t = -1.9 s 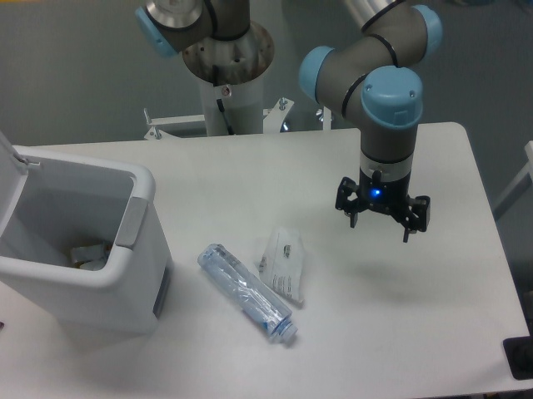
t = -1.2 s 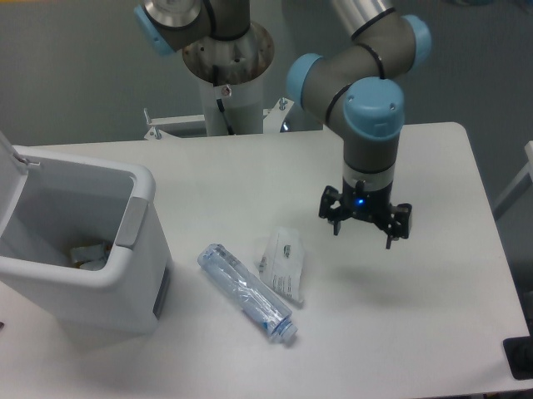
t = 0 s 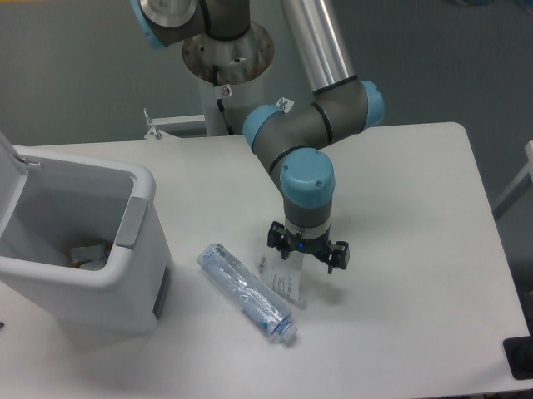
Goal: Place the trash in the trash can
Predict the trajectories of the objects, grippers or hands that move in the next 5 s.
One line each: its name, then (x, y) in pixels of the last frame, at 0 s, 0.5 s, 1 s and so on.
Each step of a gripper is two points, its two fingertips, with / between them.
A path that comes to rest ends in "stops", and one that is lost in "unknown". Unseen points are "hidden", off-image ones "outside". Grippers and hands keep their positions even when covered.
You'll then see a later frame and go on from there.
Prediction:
white plastic wrapper: (284, 263) (285, 273) (290, 278) (296, 283) (311, 296) (324, 310) (289, 306) (231, 289) (136, 238) (66, 216) (88, 248)
gripper: (329, 269)/(287, 256) (309, 266)/(303, 264) (310, 266)/(310, 266) (315, 269)/(315, 269) (316, 273)/(316, 273) (326, 289)/(326, 289) (314, 283)/(314, 283) (242, 256)/(242, 256) (147, 204)/(147, 204) (73, 179)/(73, 179) (73, 190)/(43, 175)

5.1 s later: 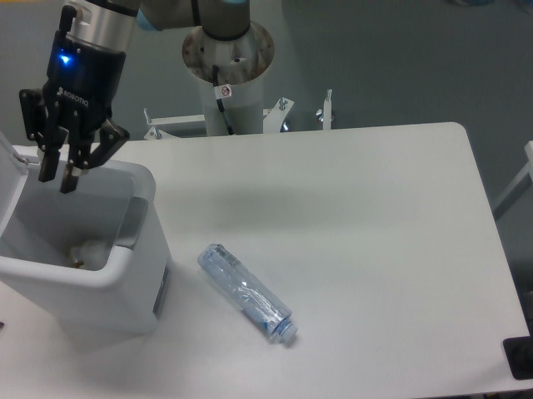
white plastic wrapper: (92, 253) (101, 247) (100, 252) stops
clear plastic bottle: (247, 293) (247, 293) (247, 293) (247, 293) (247, 293) (247, 293) (247, 293) (247, 293) (247, 289) (249, 280) (252, 280)
gripper: (79, 192)/(41, 172) (180, 225)/(114, 203) (311, 271)/(249, 263) (327, 296)/(273, 292) (324, 293)/(273, 291) (317, 293)/(269, 294) (312, 294)/(266, 299) (313, 313)/(269, 325) (302, 311)/(259, 325) (291, 313)/(259, 323) (286, 315)/(266, 322)

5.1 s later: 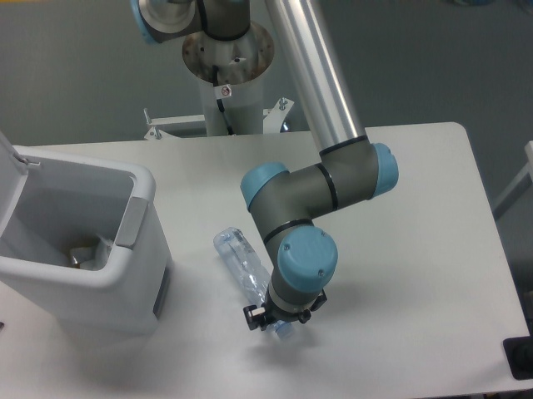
clear plastic bottle: (252, 280) (253, 280) (248, 273) (200, 256) (121, 238) (96, 233) (77, 243) (57, 256) stops
gripper: (287, 317)/(267, 323) (294, 324)/(274, 329) (287, 315)/(264, 316) (234, 296)/(205, 288) (133, 270)/(100, 255) (61, 273)/(9, 244) (78, 260)/(7, 217) (233, 290)/(161, 268) (348, 301)/(284, 290) (386, 282)/(328, 273) (404, 260)/(350, 251)

